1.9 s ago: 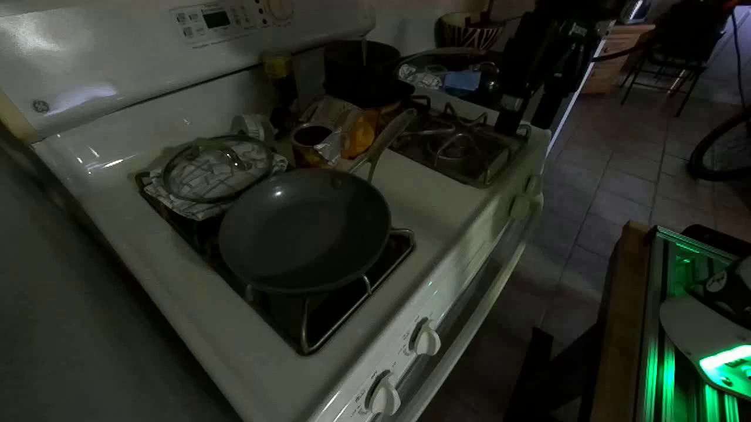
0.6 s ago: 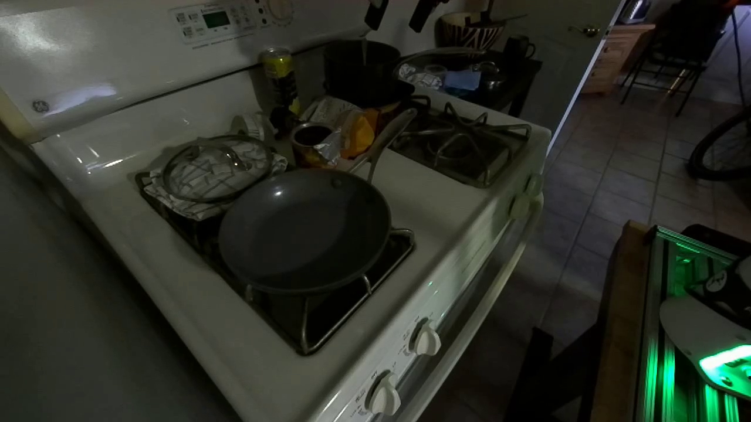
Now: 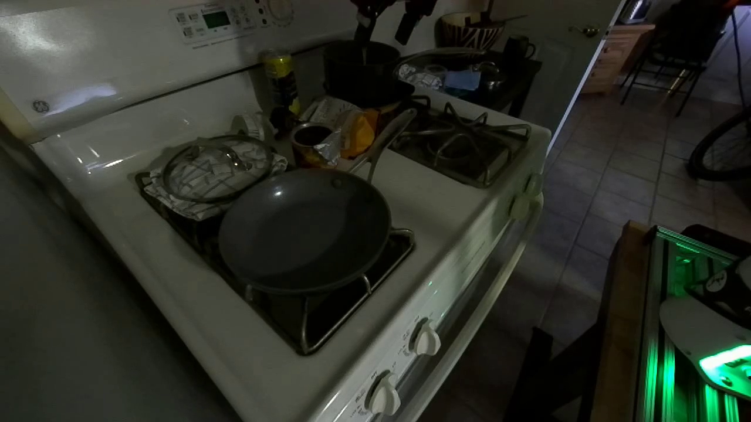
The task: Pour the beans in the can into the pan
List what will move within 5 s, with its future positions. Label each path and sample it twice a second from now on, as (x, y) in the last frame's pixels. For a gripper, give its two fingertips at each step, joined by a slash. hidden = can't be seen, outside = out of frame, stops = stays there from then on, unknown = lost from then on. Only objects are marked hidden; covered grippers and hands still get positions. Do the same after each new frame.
open can with yellow label: (312, 147) (312, 147) (312, 147) (312, 146) (314, 146) (315, 146) (313, 140) (307, 128) (302, 115) (299, 65) (293, 49)
reddish-brown beans: hidden hidden hidden hidden hidden hidden hidden hidden hidden (296, 53) (286, 34)
black robot gripper: (360, 46)/(400, 42) (344, 69)/(384, 65) (328, 93)/(368, 88) (315, 113)/(354, 108) (317, 122)/(346, 117) (318, 132)/(338, 126) (317, 131)/(331, 125) (313, 117)/(327, 111) (309, 102)/(323, 96) (301, 43)/(312, 36) (298, 20)/(309, 11)

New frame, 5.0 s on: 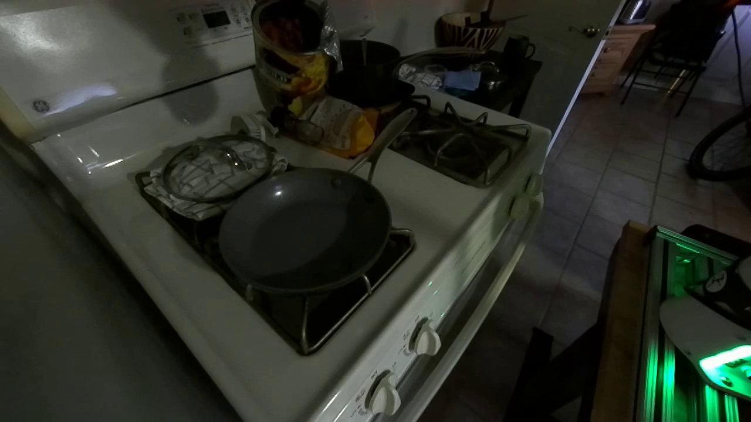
open can with yellow label: (293, 49) (297, 47) (299, 46) (302, 38) (303, 26) (305, 12) (325, 14) (328, 5) (331, 5) hidden hidden
reddish-brown beans: (286, 34) (290, 35) (292, 38) (296, 36) (299, 31) (301, 21) (324, 27) hidden hidden hidden hidden

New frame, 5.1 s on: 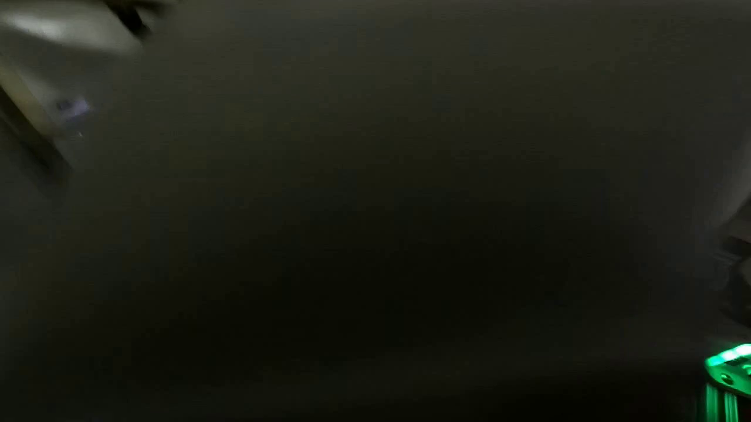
open can with yellow label: hidden hidden hidden (310, 108) (283, 89) (303, 88) (331, 89) (336, 117) (326, 120) (323, 121) (327, 130)
black robot gripper: outside outside outside (306, 102)/(312, 89) (284, 85)/(291, 72) (303, 80)/(310, 68) (329, 78)/(336, 66) (333, 101)/(340, 90) (325, 104)/(332, 94) (322, 106)/(330, 95) (323, 114)/(334, 105)

